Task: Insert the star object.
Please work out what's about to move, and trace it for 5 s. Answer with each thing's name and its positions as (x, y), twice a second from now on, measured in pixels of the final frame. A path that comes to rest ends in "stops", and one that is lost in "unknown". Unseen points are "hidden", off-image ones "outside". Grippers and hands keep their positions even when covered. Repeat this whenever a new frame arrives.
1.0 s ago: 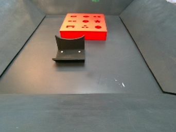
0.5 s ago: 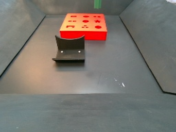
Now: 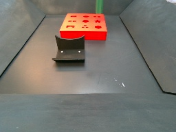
green star peg: (99, 6) (99, 8) (99, 9) (99, 9) (99, 10) (98, 11) (98, 11) (99, 11) (100, 10) stops
red block with shaped holes: (84, 27) (84, 27) (84, 27) (84, 27) (84, 27) (84, 27) (84, 27) (85, 26) (87, 26) (88, 26) (88, 26)

